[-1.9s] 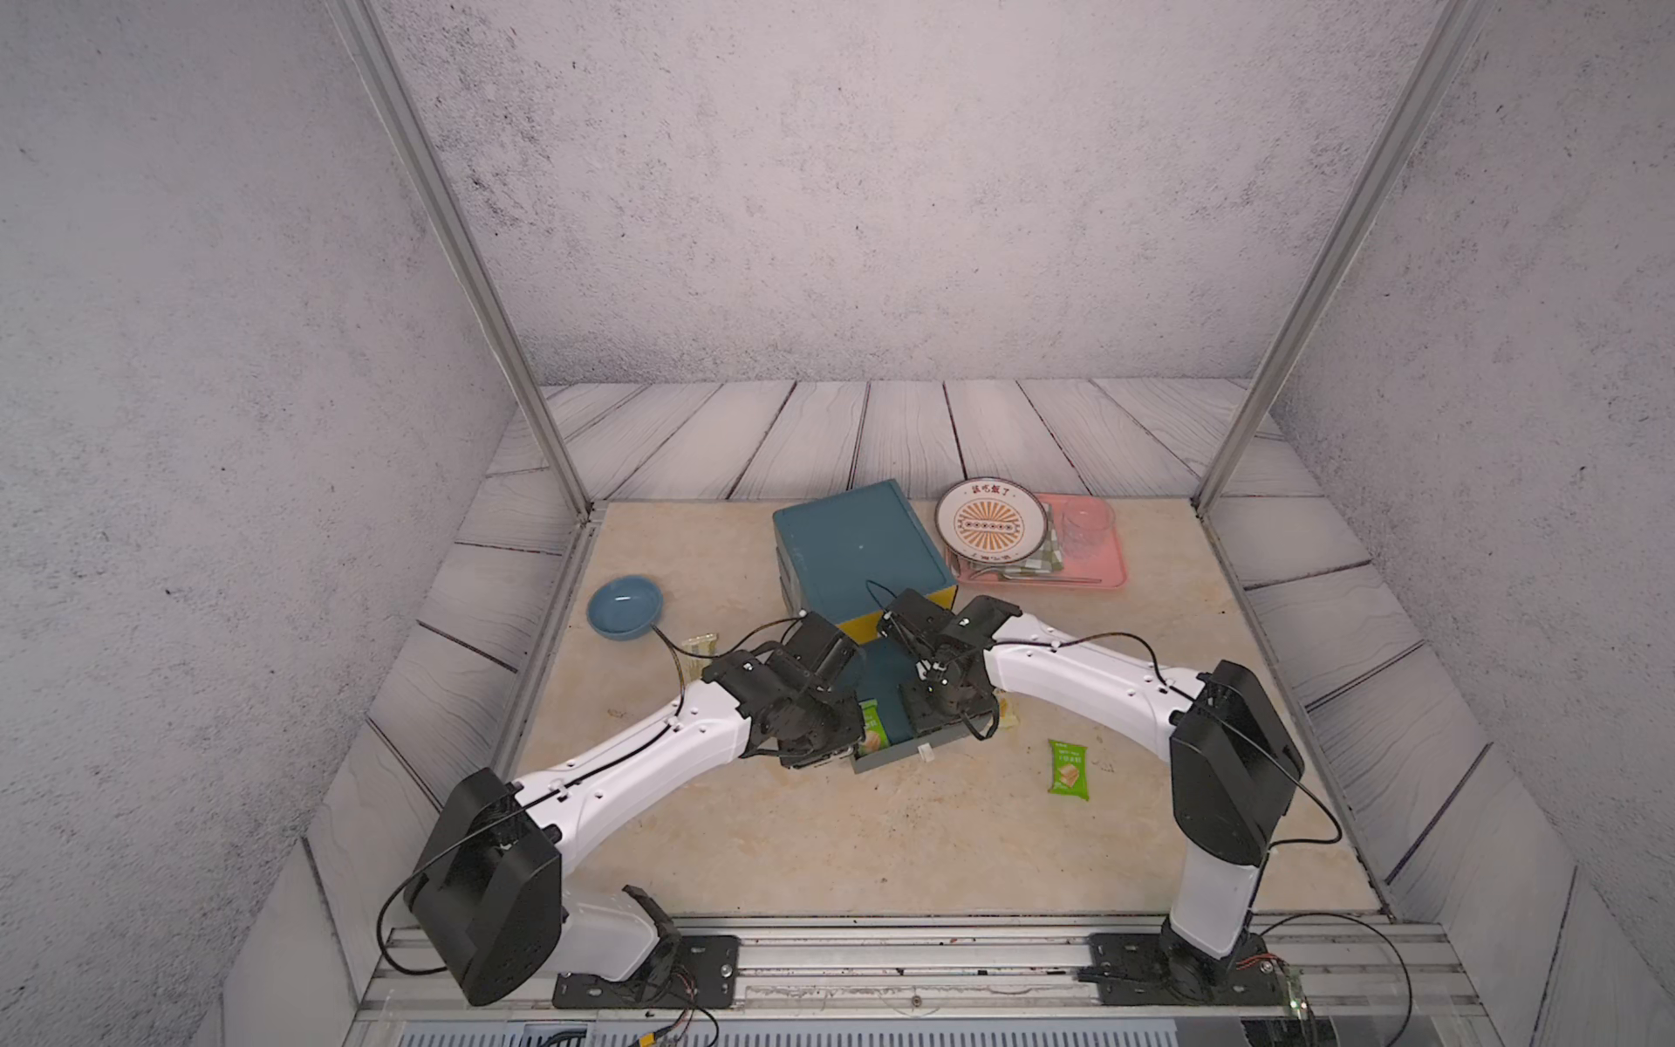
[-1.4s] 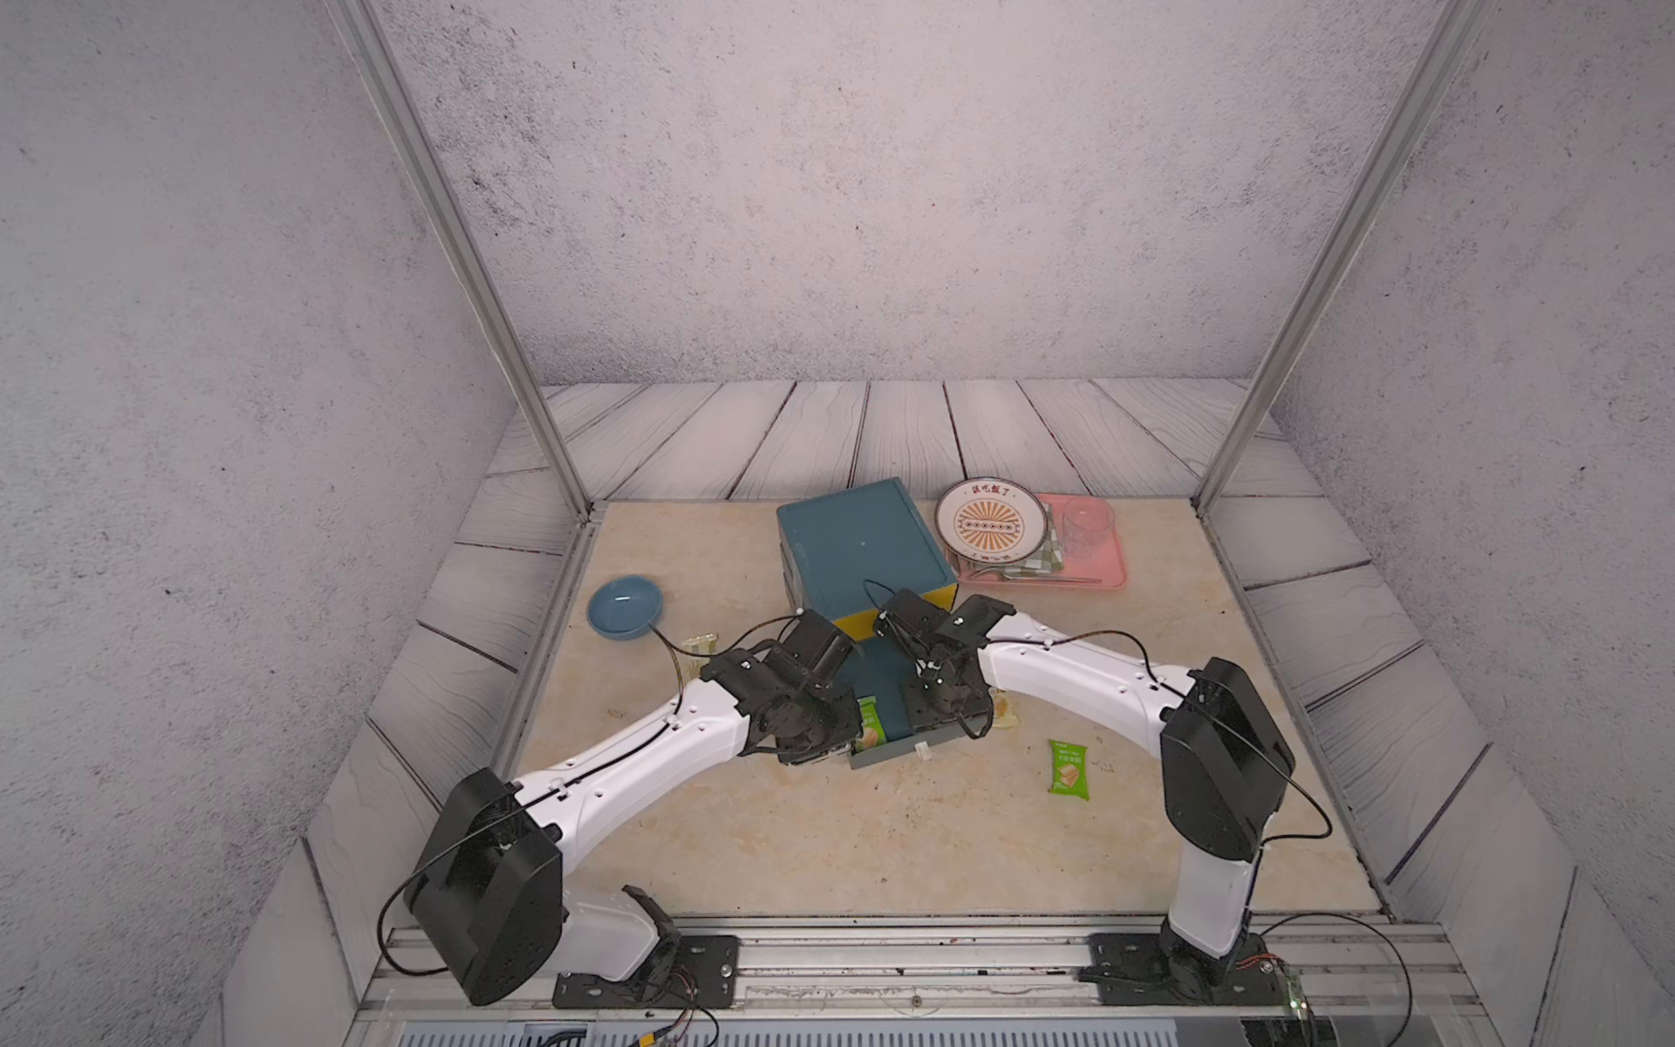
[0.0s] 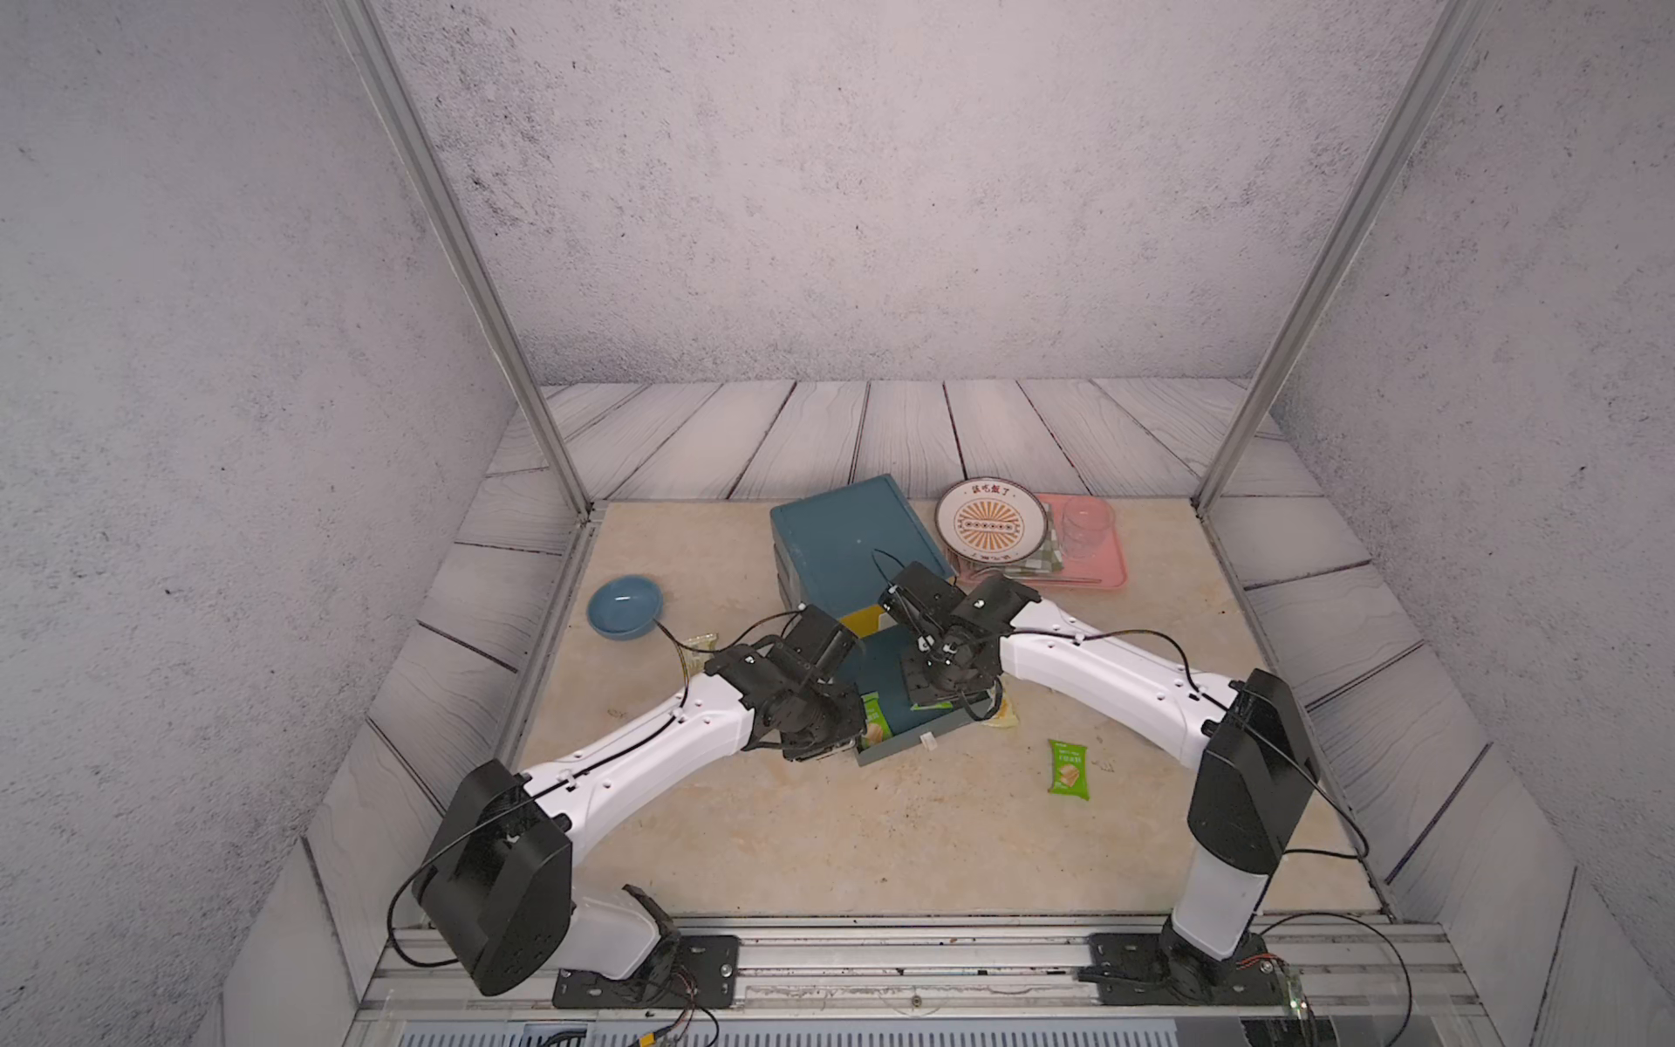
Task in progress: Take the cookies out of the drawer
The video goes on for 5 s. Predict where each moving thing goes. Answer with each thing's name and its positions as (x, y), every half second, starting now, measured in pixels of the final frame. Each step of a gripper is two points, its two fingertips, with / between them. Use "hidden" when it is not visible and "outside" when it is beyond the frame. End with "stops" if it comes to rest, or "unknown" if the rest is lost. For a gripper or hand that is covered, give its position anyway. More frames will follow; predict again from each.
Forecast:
green cookie packet: (929, 696) (927, 700) (926, 700) (925, 698) (924, 695) (927, 683) (992, 642) (1036, 698) (1035, 733) stops
robot's left gripper: (853, 740)/(859, 737) (856, 739)/(861, 736) (857, 736)/(863, 734) (856, 731)/(862, 729) (856, 731)/(861, 729) (856, 737)/(862, 735) (853, 736)/(859, 733) (846, 729)/(852, 727) (841, 727)/(847, 726) (831, 725)/(837, 723) (818, 731)/(824, 730)
robot's right gripper: (923, 688)/(943, 684) (916, 697)/(949, 690) (908, 704)/(949, 697) (911, 701)/(944, 696) (916, 696)/(942, 692) (914, 663)/(939, 660) (969, 627)/(995, 627) (1035, 686)/(1059, 688) (1026, 722)/(1053, 722) (1003, 674)/(1040, 675) (942, 669)/(978, 668)

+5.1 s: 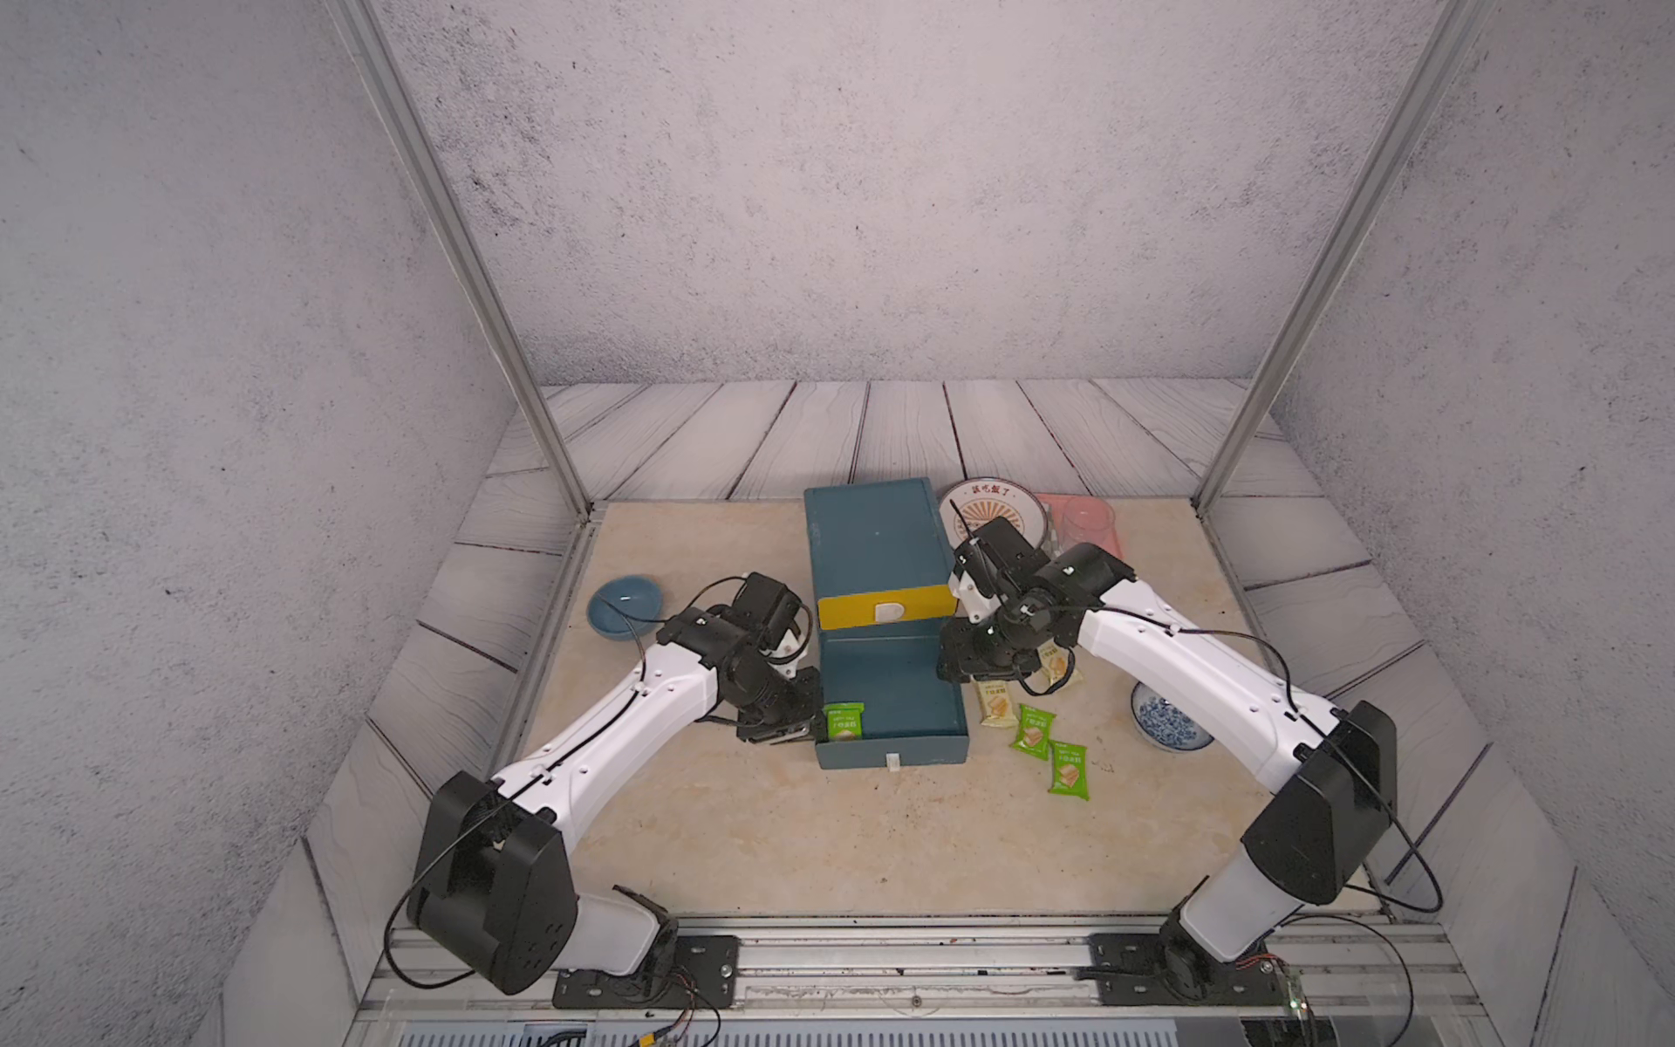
teal drawer cabinet with yellow top drawer: (879, 573) (877, 573) (873, 570) (863, 567) (858, 563) stops
robot's left gripper: (816, 733)/(823, 732) (820, 721)/(827, 719) (820, 728)/(827, 725) (803, 713)/(841, 700) (830, 692)/(878, 688) (831, 707)/(886, 713) (826, 715)/(881, 723) (831, 720)/(883, 728) (846, 715)/(898, 719) (846, 687)/(903, 689) (822, 705)/(877, 709)
robot's right gripper: (940, 674)/(975, 672) (941, 702)/(973, 700) (948, 691)/(960, 689) (953, 679)/(954, 679) (950, 673)/(952, 673) (950, 672)/(951, 672) stops

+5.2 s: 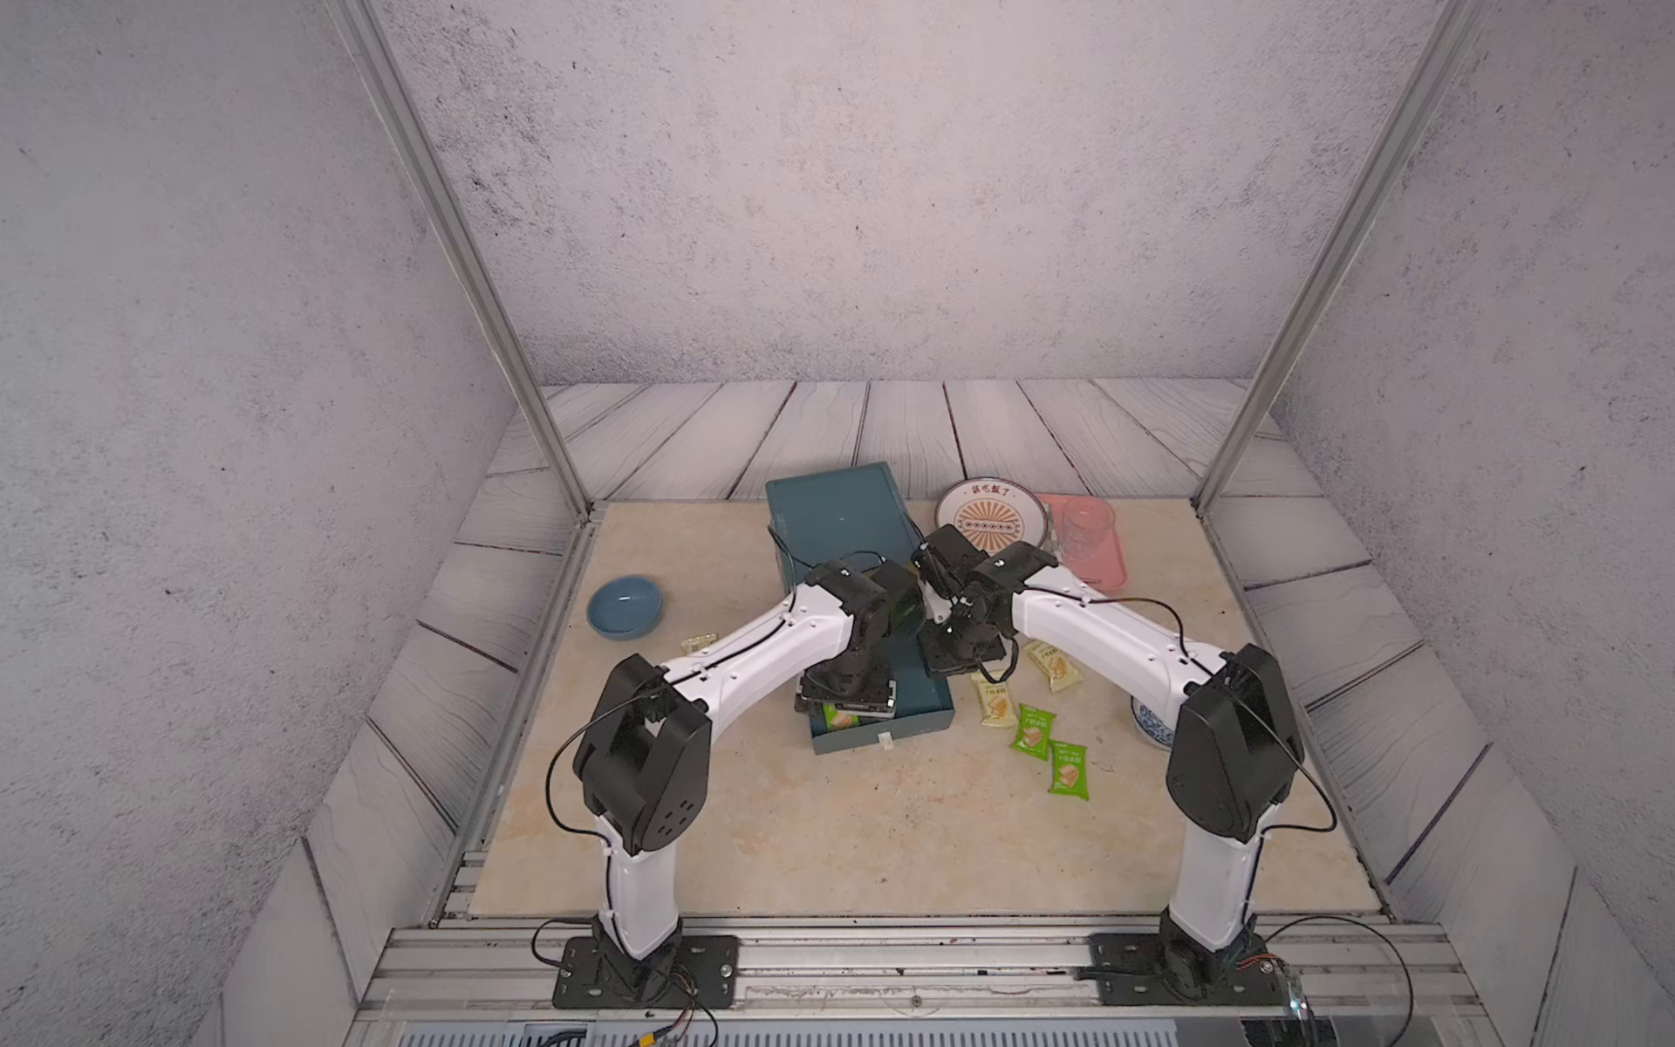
green cookie packet: (840, 709) (847, 713) (852, 707) (835, 694) (746, 720) (689, 741) stops
robot's left gripper: (818, 712)/(872, 717) (827, 721)/(869, 723) (833, 722)/(861, 724) (840, 666)/(869, 668) (728, 684)/(757, 680) (663, 745)/(693, 734) (669, 679)/(722, 657) (725, 504)/(771, 477) (738, 484)/(785, 465) (774, 492)/(813, 475) (789, 495)/(818, 488)

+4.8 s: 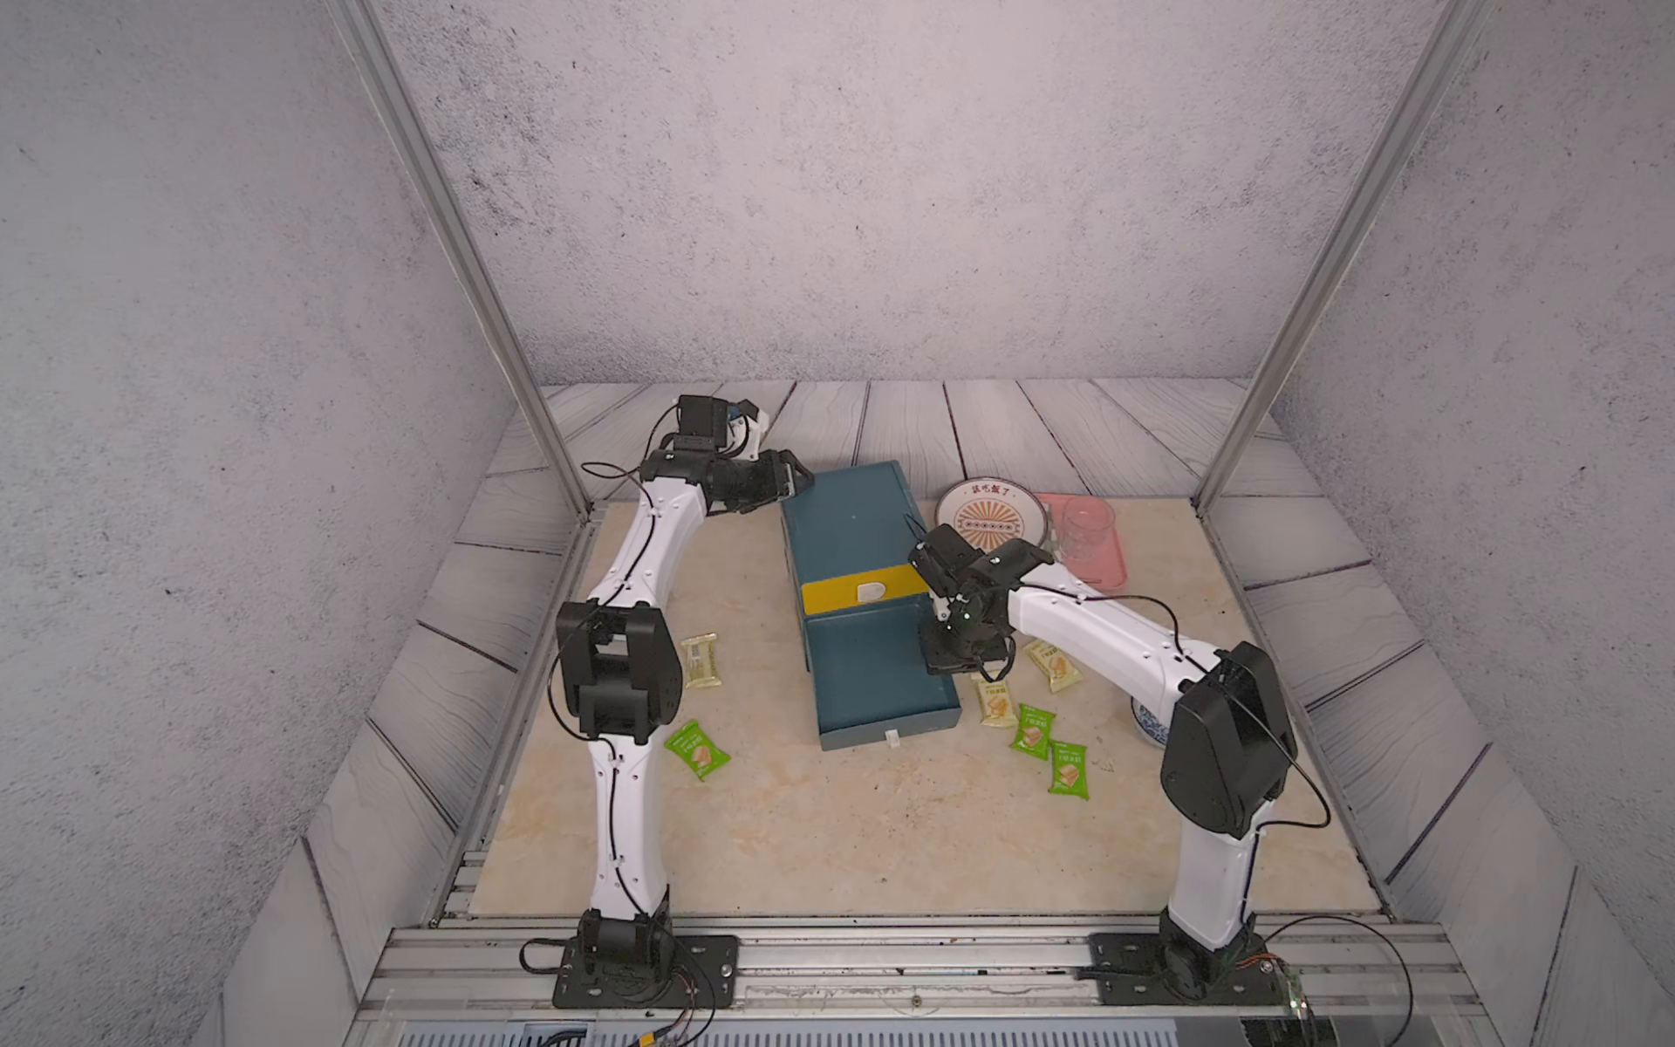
teal drawer cabinet with yellow top drawer: (856, 560) (860, 562) (864, 563) (866, 562) (867, 558) (874, 559) (889, 569) (895, 575) (896, 576) (899, 578) (878, 565)
teal middle drawer: (882, 673) (892, 671) (903, 670) (909, 665) (913, 654) (926, 653) (949, 662) (959, 665) (950, 652) (925, 618) (888, 588)
robot's left gripper: (787, 491)/(817, 481) (791, 498)/(819, 492) (791, 501)/(818, 496) (792, 502)/(818, 496) (791, 502)/(817, 495) (793, 506)/(819, 499) (815, 523)/(840, 514) stops
robot's right gripper: (942, 667)/(943, 667) (950, 670)/(952, 670) (959, 654)/(960, 654) (962, 640)/(963, 640) (954, 634)/(968, 627) (942, 624)/(976, 608) (956, 580)/(992, 572) (1037, 722)/(1038, 722) (1007, 701)/(1007, 701) (974, 647)/(974, 648) (921, 617)/(921, 617)

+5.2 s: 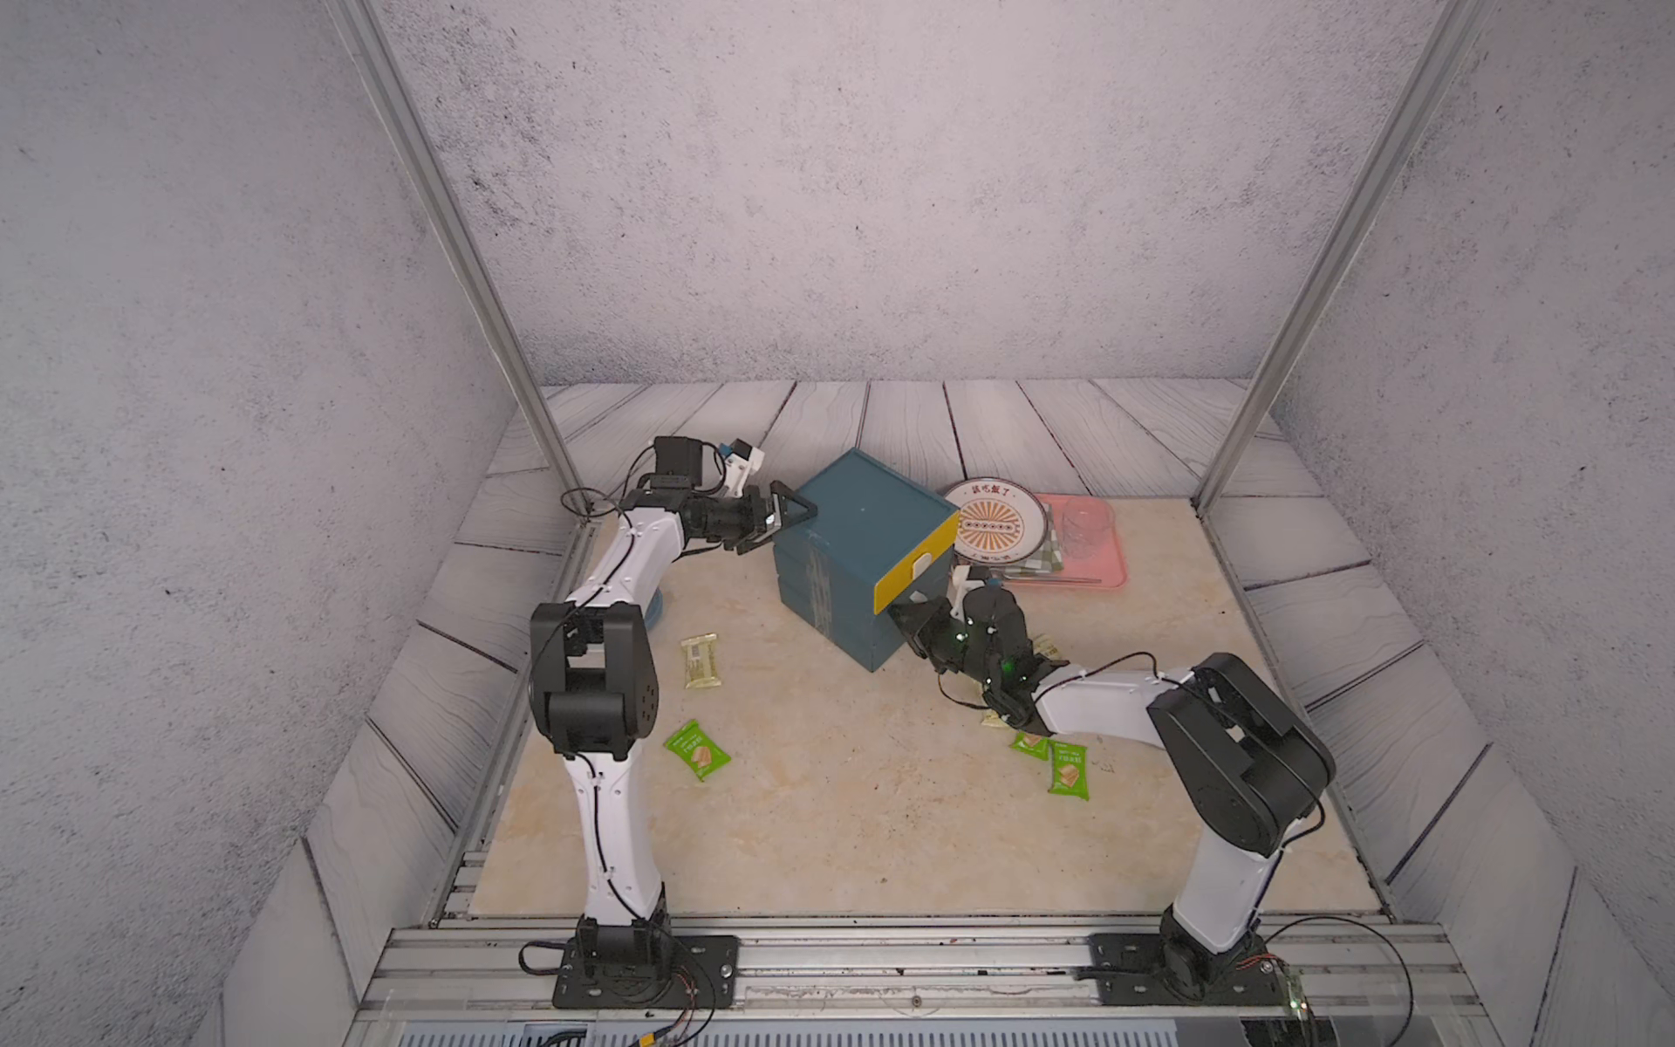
teal drawer cabinet with yellow top drawer: (866, 558) (837, 555) (835, 555) (836, 557) (841, 585) (848, 634) stops
teal middle drawer: (874, 578) (845, 576) (843, 576) (844, 578) (847, 606) (851, 655) stops
teal bottom drawer: (874, 607) (845, 605) (843, 605) (844, 606) (847, 634) (851, 685) stops
robot's left gripper: (789, 530)/(819, 511) (754, 522)/(783, 494) (704, 472)/(748, 445) (719, 515)/(763, 484) (762, 512)/(805, 487) (734, 564)/(780, 537) (747, 515)/(797, 497) (837, 574)/(885, 579) (830, 595)/(878, 602) stops
robot's right gripper: (888, 611)/(889, 612) (852, 647)/(853, 649) (991, 550)/(1002, 565) (944, 483)/(953, 496) (907, 546)/(917, 558) (928, 590)/(941, 602) (962, 696)/(977, 710) (886, 767)/(901, 778) (855, 727)/(863, 737) (860, 740)/(870, 753) (868, 737)/(878, 752)

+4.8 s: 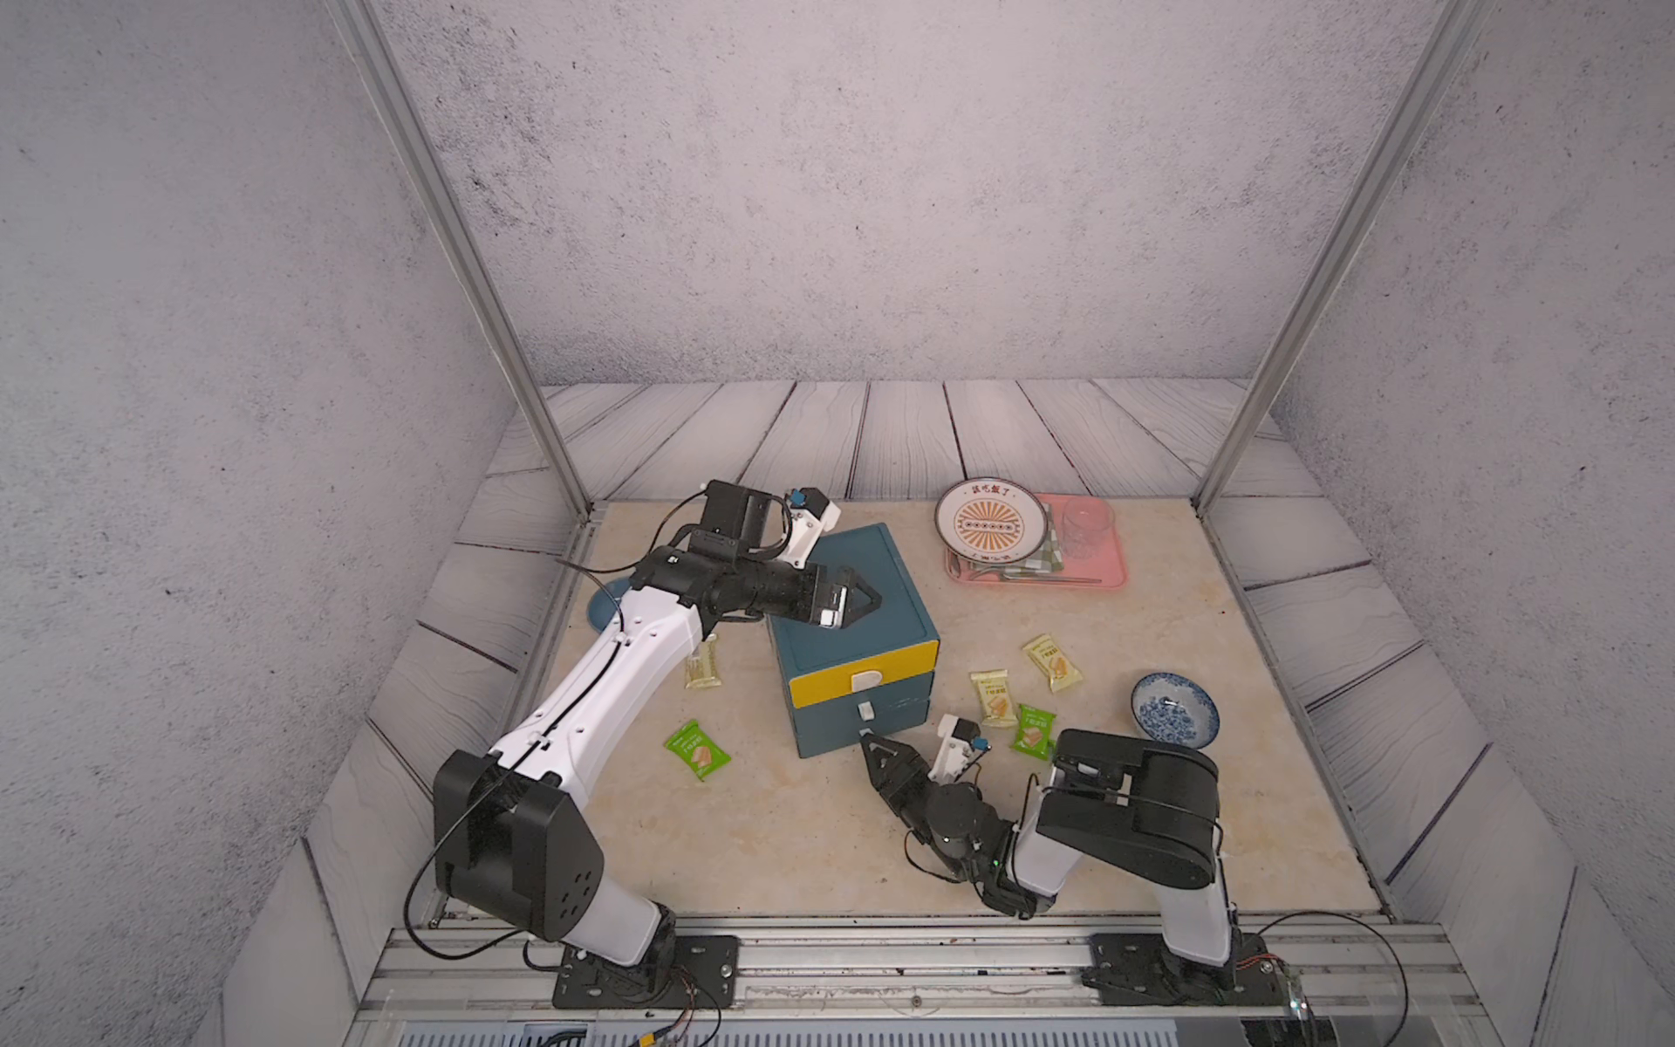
teal bottom drawer: (853, 688) (853, 688) (853, 688) (855, 693) (866, 730) (875, 767) (879, 785) stops
black cookie packet: hidden hidden hidden hidden (858, 749) (867, 788) (872, 811) stops
black cookie packet: hidden hidden hidden hidden (908, 728) (920, 767) (926, 790) stops
robot's left gripper: (830, 593)/(878, 602) (829, 593)/(877, 603) (828, 594)/(877, 603) (828, 594)/(877, 604) (833, 577)/(880, 586) (837, 568)/(883, 577) (837, 566)/(884, 576) (816, 567)/(866, 568) (751, 641)/(810, 631) (714, 787)/(778, 765) (708, 842)/(776, 822)
robot's right gripper: (866, 736)/(875, 750) (869, 724)/(877, 738) (863, 729)/(866, 735) (867, 737)/(868, 738) (880, 782)/(881, 783) (889, 831)/(890, 832) (896, 851)/(896, 852) (909, 826)/(921, 846) (955, 766)/(987, 784) (848, 787)/(889, 779) (841, 812)/(877, 799)

